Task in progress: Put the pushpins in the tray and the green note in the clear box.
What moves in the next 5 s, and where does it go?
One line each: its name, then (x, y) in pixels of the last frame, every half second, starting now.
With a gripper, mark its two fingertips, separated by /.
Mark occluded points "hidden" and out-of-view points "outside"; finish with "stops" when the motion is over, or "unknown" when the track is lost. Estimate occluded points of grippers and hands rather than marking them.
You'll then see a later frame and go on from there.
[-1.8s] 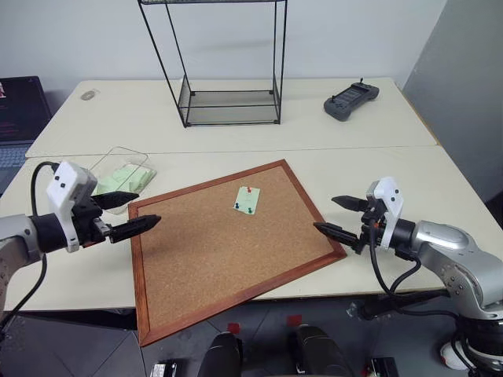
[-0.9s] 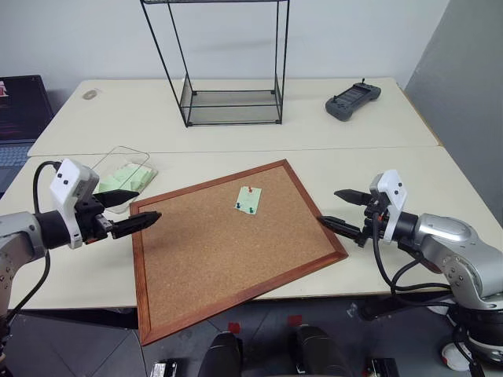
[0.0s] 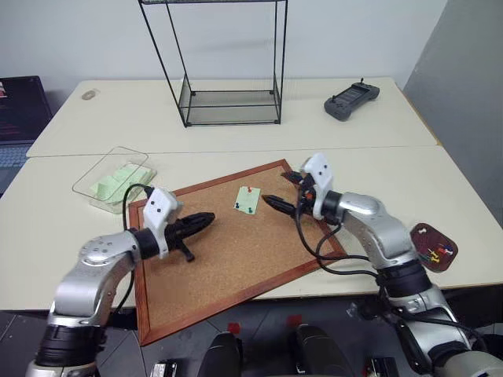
red pushpin: (249, 189) (250, 188) (248, 188) (245, 189) (244, 189) (247, 183) (248, 179) hidden hidden (419, 239) hidden
left gripper: (214, 214)/(215, 217) (221, 222)/(221, 224) (222, 226)/(222, 228) (220, 228)/(220, 230) (219, 229)/(219, 231) (220, 229)/(220, 231) (221, 229)/(221, 231) (222, 230)/(222, 233) stops
right gripper: (281, 174)/(262, 196) (265, 172)/(245, 193) (256, 175)/(238, 192) (250, 180)/(239, 190) (244, 185)/(241, 189) (246, 181)/(244, 183) (284, 187)/(283, 189) (380, 211)/(378, 213) (420, 230)/(418, 232) (424, 232)/(417, 238) (375, 216)/(365, 225)

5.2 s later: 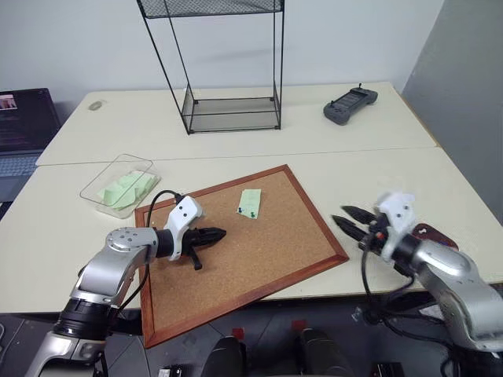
green pushpin: (252, 214) (255, 214) (252, 214) (249, 214) (247, 213) (244, 199) (292, 183) hidden hidden (420, 235) hidden
right gripper: (341, 207)/(331, 216) (266, 204)/(259, 216) (251, 202)/(245, 213) (247, 205)/(242, 216) (244, 210)/(242, 214) (241, 196)/(240, 199) (291, 181)/(290, 184) (395, 217)/(394, 219) (428, 240)/(426, 243) (428, 232)/(421, 241) (409, 211)/(398, 214)

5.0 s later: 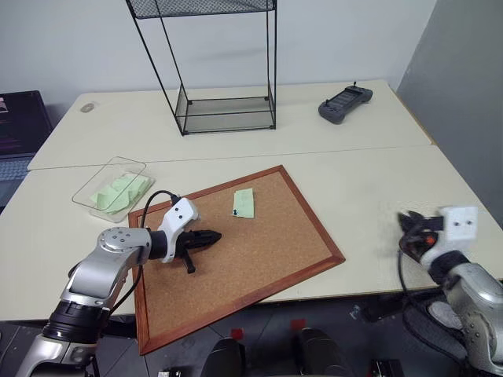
blue pushpin: (234, 212) (234, 213) (233, 213) (231, 212) (228, 214) (227, 213) (220, 198) (226, 188) (256, 193) (256, 199) (247, 206)
green paper note: (244, 203) (243, 203) (242, 203) (240, 204) (238, 205) (237, 203) (230, 191) (236, 181) (266, 180) (266, 182) (256, 186)
left gripper: (222, 234)/(222, 236) (221, 235)/(221, 237) (219, 235)/(219, 237) (218, 235)/(218, 238) (216, 236)/(216, 239) (215, 236)/(215, 239) (215, 236)/(215, 239) (215, 236)/(217, 241) (214, 211)/(218, 214) (239, 195)/(241, 195) (260, 186)/(261, 185)
right gripper: (409, 211)/(398, 214) (306, 203)/(297, 214) (234, 201)/(227, 216) (232, 197)/(224, 212) (232, 205)/(225, 217) (226, 210)/(223, 214) (217, 197)/(216, 199) (223, 187)/(223, 190) (254, 191)/(252, 194) (254, 197)/(253, 201) (245, 206)/(244, 209)

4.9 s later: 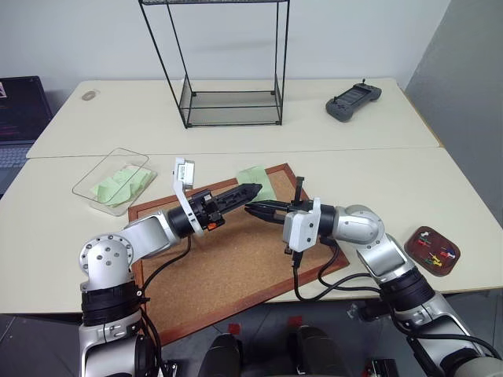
blue pushpin: (248, 206) (244, 209) (242, 207) (241, 199) (242, 194) (247, 185) (333, 203) hidden hidden hidden (439, 247)
green paper note: (256, 186) (253, 188) (251, 188) (253, 188) (254, 188) (254, 191) (264, 202) (321, 215) (340, 220) (340, 219) (336, 219)
left gripper: (260, 186)/(262, 185) (258, 185)/(259, 184) (253, 184)/(254, 184) (256, 184)/(256, 184) (257, 184)/(258, 184) (256, 186)/(257, 186) (268, 196)/(268, 198) (328, 211)/(328, 213) (347, 217)/(348, 219) stops
right gripper: (245, 205)/(244, 208) (243, 208)/(242, 211) (240, 206)/(239, 210) (238, 197)/(238, 201) (240, 192)/(239, 196) (246, 183)/(245, 187) (331, 201)/(330, 204) (420, 232)/(419, 234) (435, 239)/(434, 242) (435, 234)/(429, 241) (437, 234)/(427, 242)

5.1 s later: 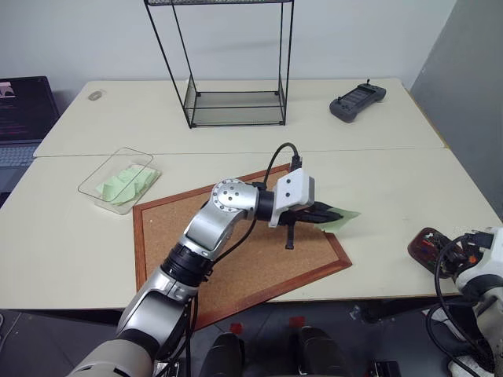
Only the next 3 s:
green paper note: (335, 218) (307, 192) (193, 164) (71, 146) (94, 160) (117, 174) (128, 181)
left gripper: (343, 215)/(343, 217) (311, 185)/(311, 188) (192, 158)/(194, 160) (65, 141)/(68, 141) (80, 147)/(97, 145) (94, 153)/(126, 149) (108, 156)/(147, 152)
right gripper: (438, 234)/(427, 242) (402, 203)/(380, 212) (341, 182)/(326, 201) (291, 168)/(281, 194) (296, 169)/(284, 192) (301, 169)/(288, 191) (309, 171)/(294, 189)

